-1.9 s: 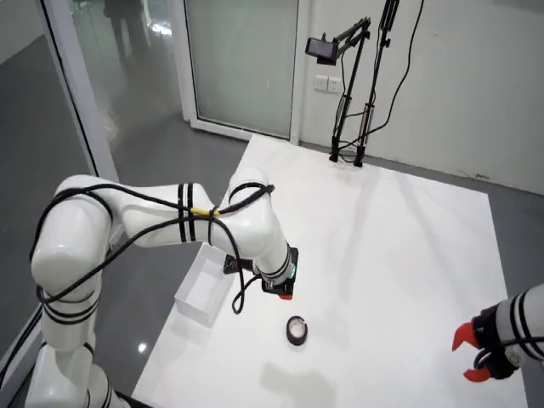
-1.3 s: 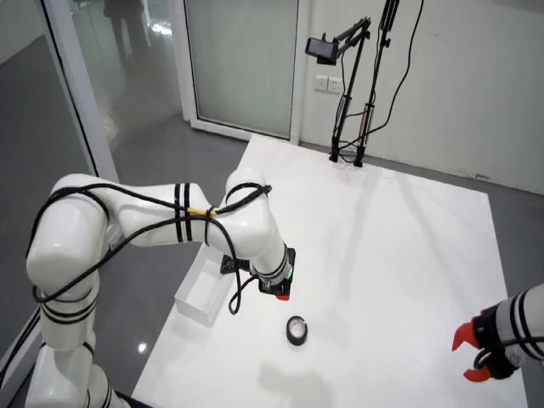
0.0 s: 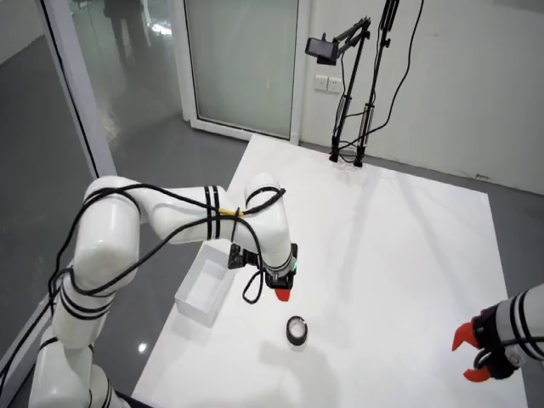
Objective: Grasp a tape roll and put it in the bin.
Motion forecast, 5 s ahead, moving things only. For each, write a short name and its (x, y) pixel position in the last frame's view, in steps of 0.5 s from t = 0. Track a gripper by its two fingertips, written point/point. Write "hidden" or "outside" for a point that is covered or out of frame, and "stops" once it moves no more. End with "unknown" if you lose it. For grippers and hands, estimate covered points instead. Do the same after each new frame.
black tape roll: (297, 331) (297, 331) (297, 331) (297, 331) (297, 331) (297, 331) (297, 331) (297, 331) (297, 331) (296, 329) (294, 320)
gripper: (287, 278)/(284, 300) (296, 288)/(294, 311) (298, 297)/(295, 321) (296, 312)/(294, 336) (296, 328)/(294, 353) (299, 331)/(297, 356) (300, 332)/(298, 357) (300, 329)/(298, 354) (299, 339)/(298, 350) (298, 346)/(298, 347) (296, 332)/(296, 333)

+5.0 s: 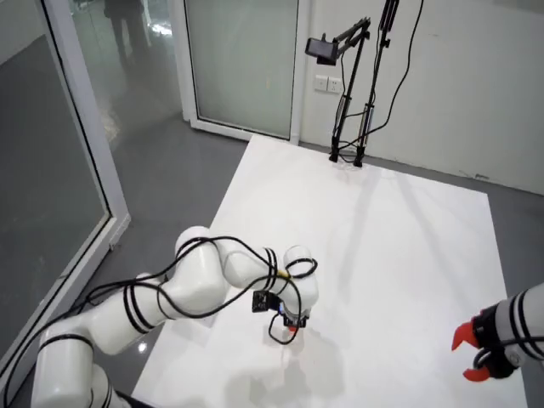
black tape roll: (294, 320) (283, 287) (251, 263) (214, 251) (201, 256) (203, 263) (206, 278) (208, 290) stops
gripper: (296, 332)/(296, 333) (285, 299)/(285, 300) (253, 272)/(253, 273) (220, 258)/(220, 259) (208, 264)/(208, 264) (209, 272)/(209, 272) (212, 270)/(213, 276) (214, 268)/(218, 284) (218, 274)/(218, 274) (225, 248)/(225, 248) (247, 253)/(247, 253)

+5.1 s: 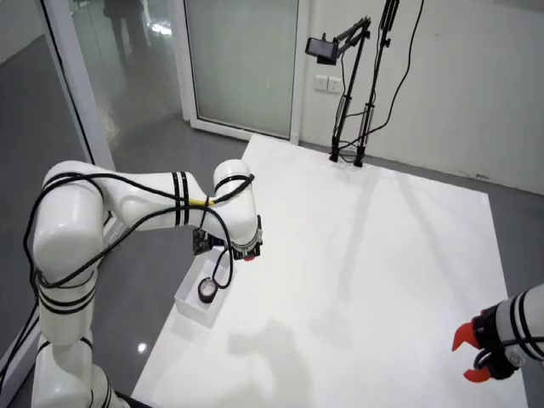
gripper: (252, 257)/(252, 257) (285, 281)/(285, 282) (315, 324)/(315, 325) (326, 346)/(326, 347) (324, 338)/(324, 338) (314, 290)/(314, 291) (310, 277)/(310, 278) (317, 302)/(316, 302) (316, 300)/(316, 300) (309, 278)/(309, 278) (311, 286)/(311, 286)

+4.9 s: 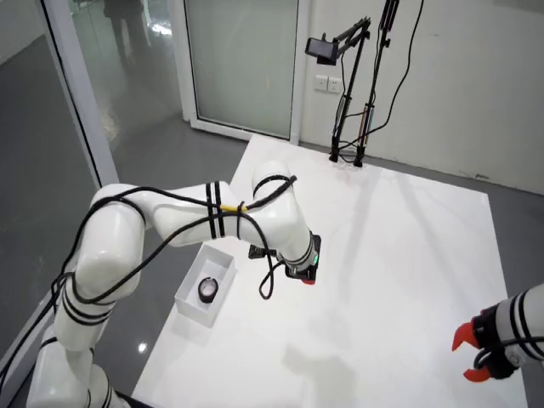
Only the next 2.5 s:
gripper: (310, 282)/(310, 282) (315, 301)/(315, 301) (313, 294)/(313, 294) (309, 281)/(309, 281) (307, 291)/(307, 291) (299, 299)/(298, 299)

